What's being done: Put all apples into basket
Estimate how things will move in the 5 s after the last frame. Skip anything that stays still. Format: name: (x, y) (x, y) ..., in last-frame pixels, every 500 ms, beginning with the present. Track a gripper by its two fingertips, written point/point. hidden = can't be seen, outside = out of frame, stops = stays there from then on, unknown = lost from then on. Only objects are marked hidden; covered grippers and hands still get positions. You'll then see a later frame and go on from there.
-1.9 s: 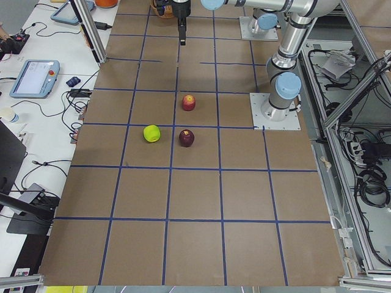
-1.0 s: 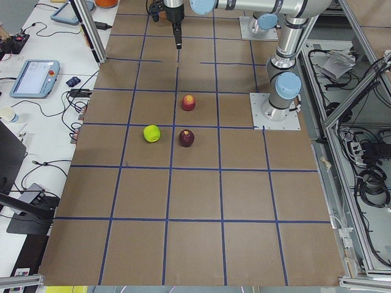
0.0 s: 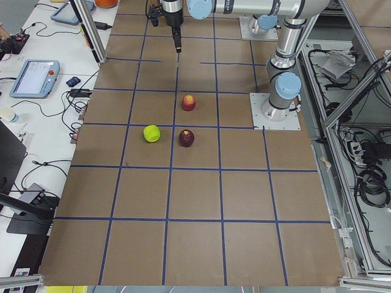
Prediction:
red-yellow apple: (189, 103) (189, 103) (189, 103) (189, 103) (189, 103) (187, 99) (183, 92) (179, 86) (179, 75) (178, 62) hidden
robot's left gripper: (179, 53)/(177, 40) (177, 56)/(176, 44) (177, 74)/(176, 62) (182, 98)/(181, 85) (185, 108)/(183, 96) (191, 109)/(188, 96) (192, 108)/(190, 96) (183, 93)/(180, 82) (177, 65)/(175, 55) (181, 61)/(179, 52) (172, 58)/(171, 46)
robot's right gripper: outside outside outside outside outside outside outside outside outside outside (178, 7)/outside

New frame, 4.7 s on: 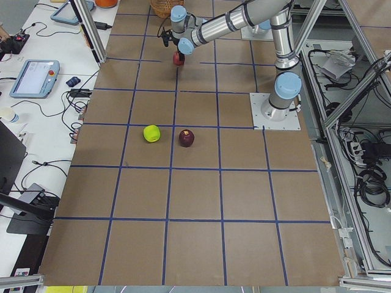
red-yellow apple: (178, 59) hidden hidden hidden (177, 58) (176, 47) (174, 28) (172, 10) hidden hidden hidden
dark red apple: (186, 138) (186, 138) (186, 138) (186, 138) (186, 138) (184, 129) (179, 114) (175, 99) (174, 71) (169, 65) (164, 63)
robot's left gripper: (181, 60)/(179, 50) (167, 62)/(167, 48) (161, 103)/(163, 88) (177, 133)/(180, 116) (180, 142)/(183, 126) (187, 146)/(190, 131) (178, 138)/(182, 126) (175, 107)/(178, 96) (175, 77)/(176, 67) (173, 60)/(173, 51) (174, 59)/(174, 49)
robot's right gripper: (182, 2)/outside (176, 10)/(178, 2) (171, 34)/(174, 27) (173, 52)/(177, 44) (175, 60)/(178, 52) (175, 63)/(178, 56) (174, 51)/(176, 45) (170, 15)/(173, 10) outside outside outside

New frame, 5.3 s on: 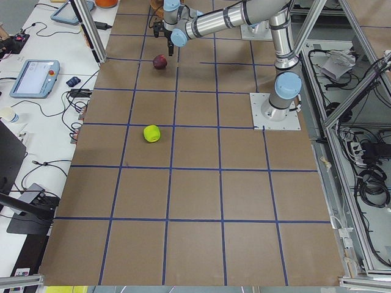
dark red apple: (160, 62) (162, 62) (162, 62) (161, 62) (160, 62) (160, 62) (161, 62) (161, 54) (161, 43) (161, 25) hidden
green apple: (152, 133) (152, 133) (152, 133) (152, 133) (152, 133) (152, 133) (152, 134) (157, 121) (163, 102) (169, 81) (171, 69)
robot's left gripper: (170, 55)/(169, 44) (157, 53)/(157, 39) (151, 87)/(153, 71) (148, 128)/(151, 111) (148, 141)/(149, 125) (152, 140)/(149, 124) (157, 141)/(155, 126) (158, 137)/(156, 124) (166, 113)/(164, 101) (174, 81)/(171, 70) (175, 63)/(172, 53)
robot's right gripper: outside outside outside (165, 18)/(165, 10) (163, 41)/(165, 34) (161, 57)/(163, 49) (162, 64)/(163, 56) (163, 68)/(165, 59) (164, 61)/(166, 53) (163, 25)/(166, 18) (162, 2)/outside

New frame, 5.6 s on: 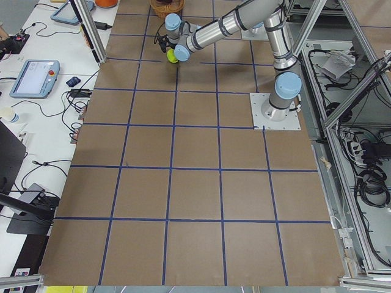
green apple: (173, 56) (173, 55) (173, 54) (173, 54) (173, 54) (173, 54) (173, 54) (173, 54) (173, 54) (171, 47) (169, 42)
robot's left gripper: (179, 60)/(176, 51) (172, 58)/(168, 45) (167, 60)/(166, 46) (183, 59)/(184, 46) (191, 46)/(192, 33) (188, 45)/(187, 32) (190, 48)/(188, 36) (189, 47)/(188, 34) stops
robot's right gripper: (164, 1)/outside (166, 3)/outside (167, 1)/outside (163, 0)/outside (161, 18)/(163, 10) (163, 39)/(166, 31) (167, 51)/(168, 42) (169, 56)/(170, 48) (173, 60)/(174, 52) (176, 62)/(176, 55) (172, 43)/(172, 37)

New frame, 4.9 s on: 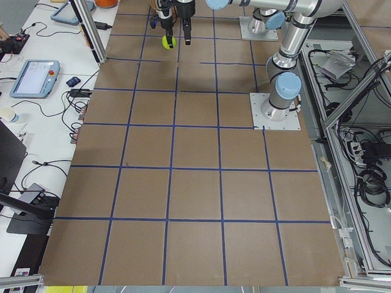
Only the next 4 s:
green apple: (169, 42) hidden hidden hidden hidden (172, 7) stops
robot's right gripper: (173, 48)/(173, 42) (169, 12)/(170, 7) (167, 3)/outside (168, 5)/outside (168, 3)/outside outside outside outside outside

